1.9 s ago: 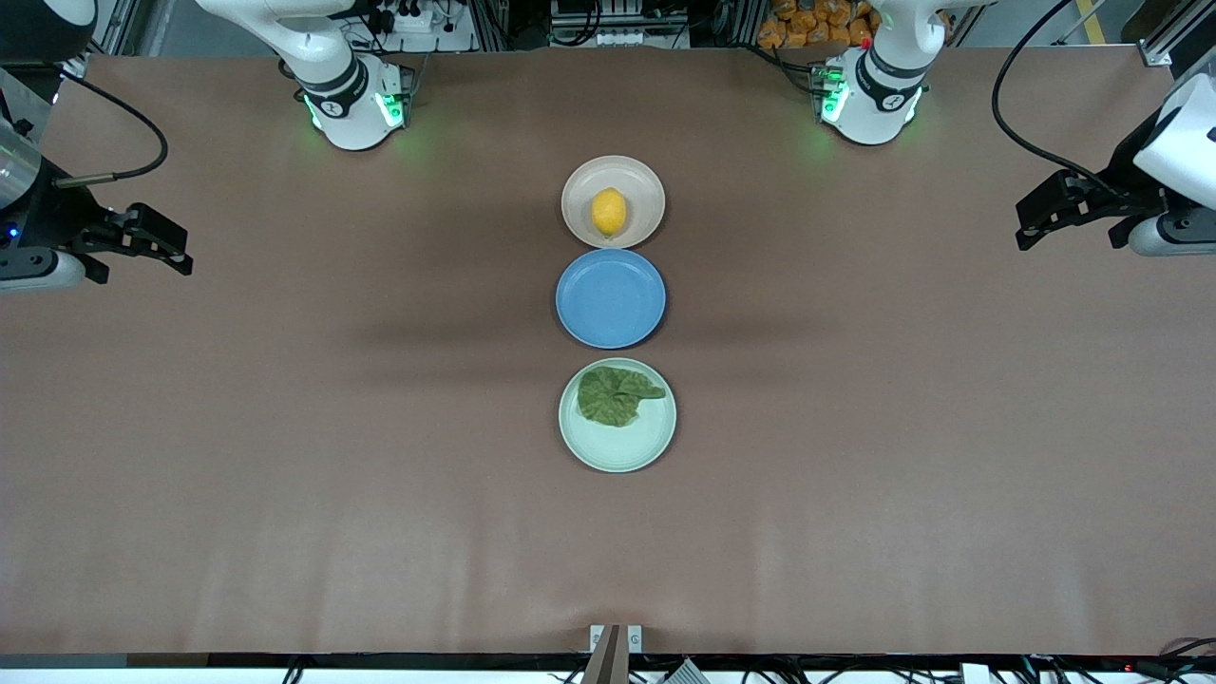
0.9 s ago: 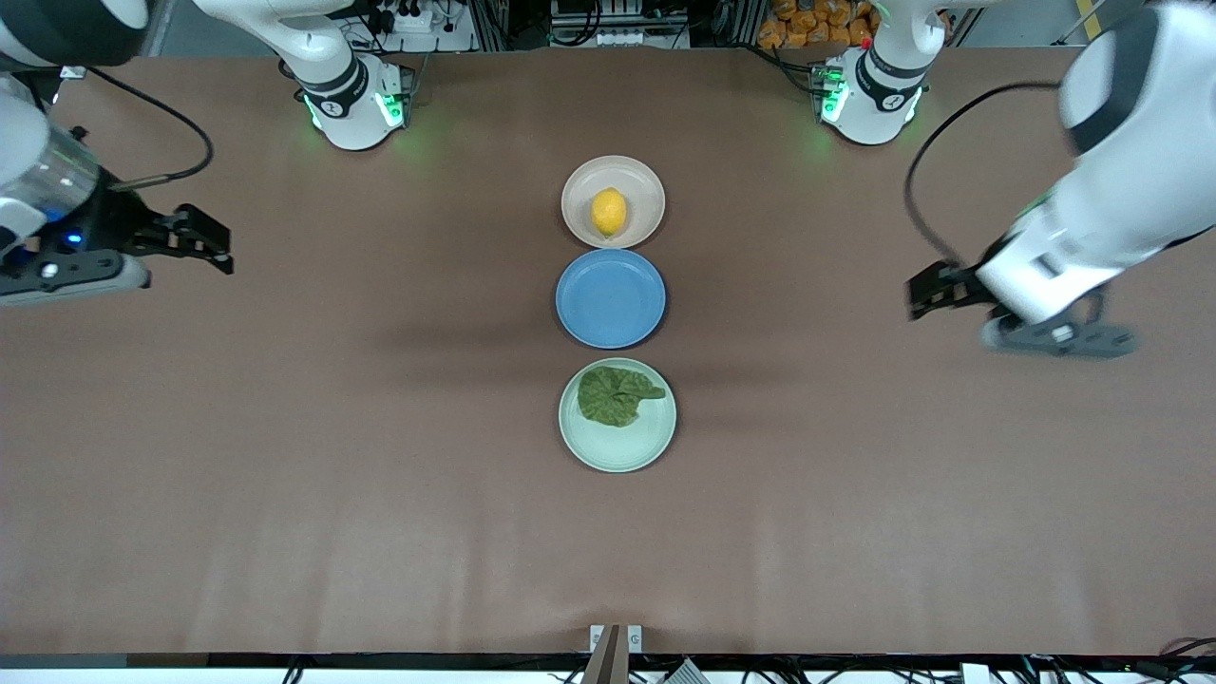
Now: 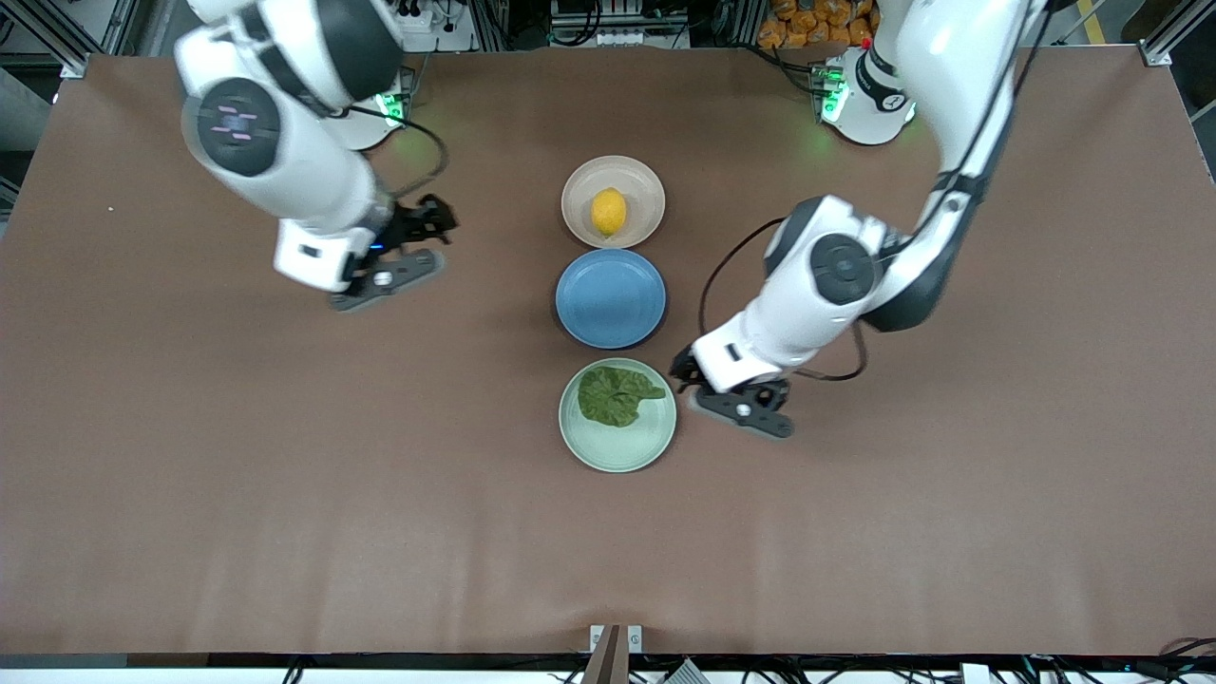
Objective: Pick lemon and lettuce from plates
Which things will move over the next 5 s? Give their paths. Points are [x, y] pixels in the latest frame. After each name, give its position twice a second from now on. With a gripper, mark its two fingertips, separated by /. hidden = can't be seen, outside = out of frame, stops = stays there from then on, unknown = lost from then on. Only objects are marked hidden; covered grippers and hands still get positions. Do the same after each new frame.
yellow lemon: [608, 211] [608, 211] [608, 211] [608, 211] [608, 211] [608, 211] [608, 211] [608, 211] [608, 211] [598, 235] [540, 291]
green lettuce leaf: [616, 395] [616, 395] [616, 395] [616, 395] [616, 395] [626, 412] [665, 427] [753, 423] [842, 420] [887, 419] [893, 414]
robot's left gripper: [681, 389]/[736, 411] [635, 385]/[680, 404] [624, 385]/[667, 399] [615, 384]/[658, 394] [617, 390]/[648, 396] [630, 401]/[632, 401] [677, 423]/[679, 423] [813, 427]/[816, 427] [911, 415]/[913, 415] [902, 415]/[904, 415] [900, 427]/[942, 422]
robot's right gripper: [386, 264]/[446, 237] [479, 234]/[536, 215] [519, 223]/[574, 214] [515, 219]/[568, 211] [544, 220]/[595, 213] [571, 209]/[620, 208] [578, 201]/[624, 204] [583, 209]/[624, 213] [597, 204]/[630, 208] [591, 226]/[624, 232] [523, 282]/[559, 287]

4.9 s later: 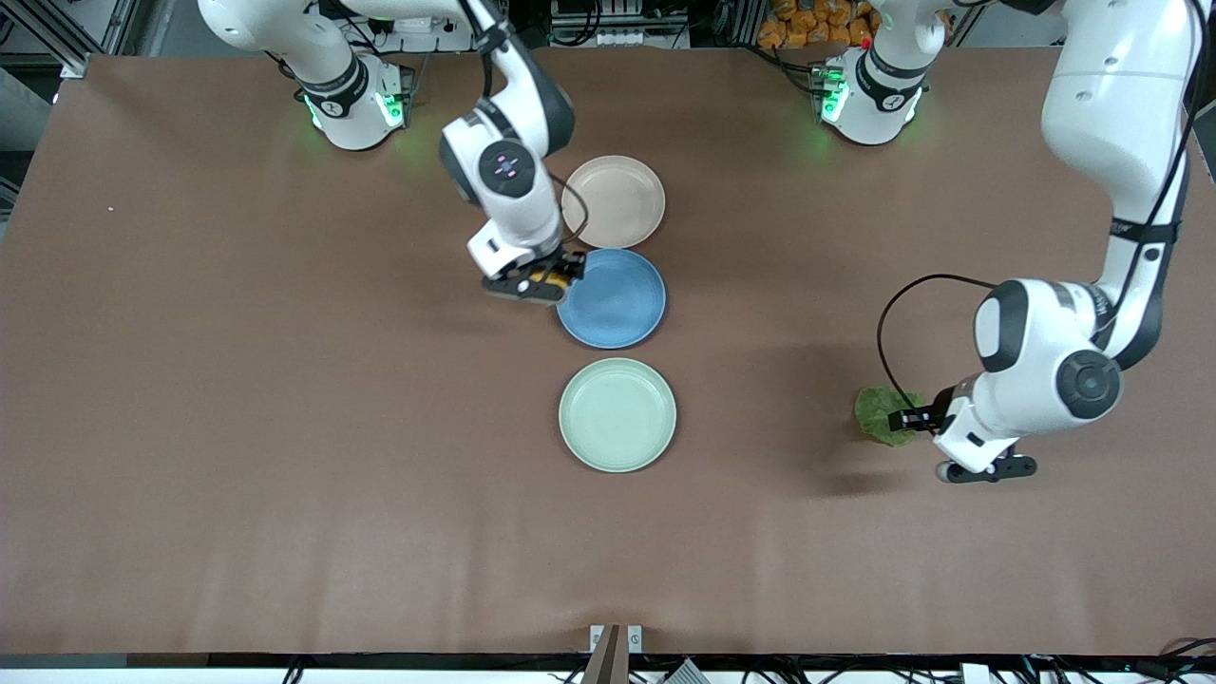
yellow lemon: [553, 283] [476, 327] [400, 360] [328, 382] [282, 396] [289, 402] [298, 396] stops
robot's left gripper: [895, 425]/[930, 421] [959, 401]/[1024, 395] [1013, 332]/[1091, 324] [1031, 304]/[1112, 295] [1027, 291]/[1110, 286] [1036, 291]/[1118, 285] [1048, 262]/[1132, 257] [1049, 249]/[1133, 243] [1052, 245]/[1136, 238] [1044, 237]/[1127, 231] [1040, 239]/[1123, 233]
robot's right gripper: [535, 273]/[571, 278] [469, 317]/[505, 322] [380, 354]/[417, 354] [310, 378]/[347, 371] [255, 395]/[290, 384] [275, 402]/[310, 390] [268, 417]/[315, 400] [269, 421]/[318, 402] [260, 416]/[310, 397] [250, 413]/[300, 393] [236, 409]/[287, 391]

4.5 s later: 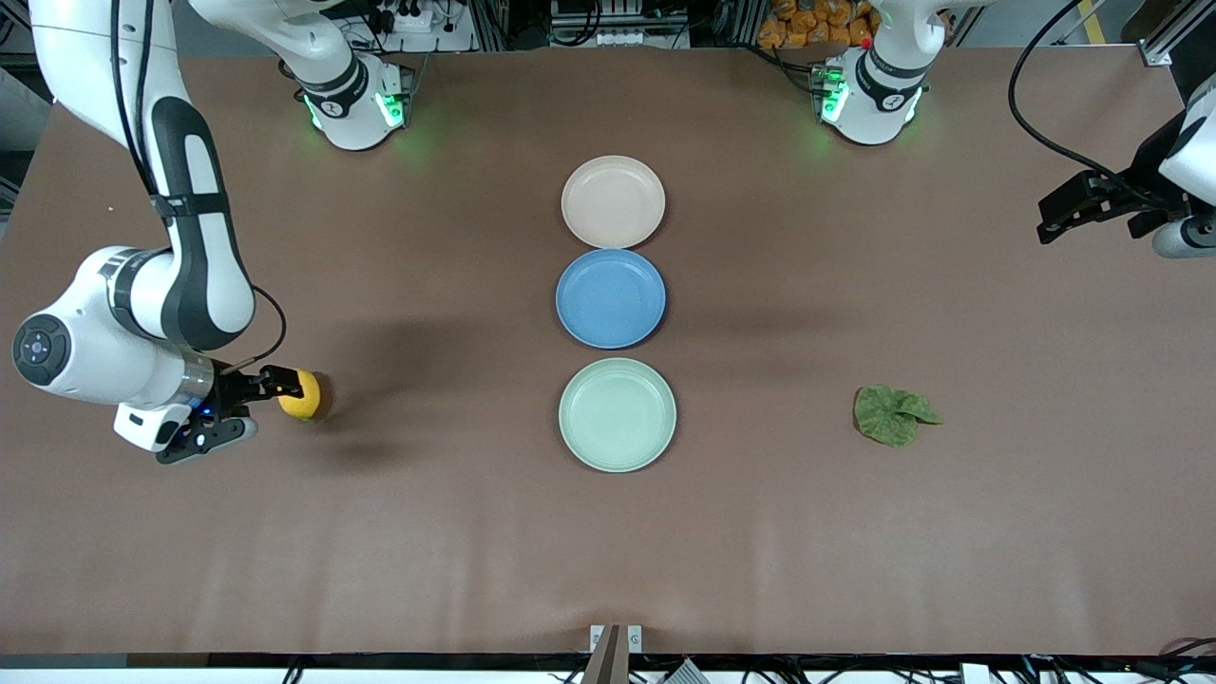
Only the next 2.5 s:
robot's right gripper: [249, 413]/[299, 393] [235, 409]/[286, 391] [223, 391]/[276, 377] [197, 322]/[257, 314] [135, 269]/[204, 261] [104, 250]/[179, 240]

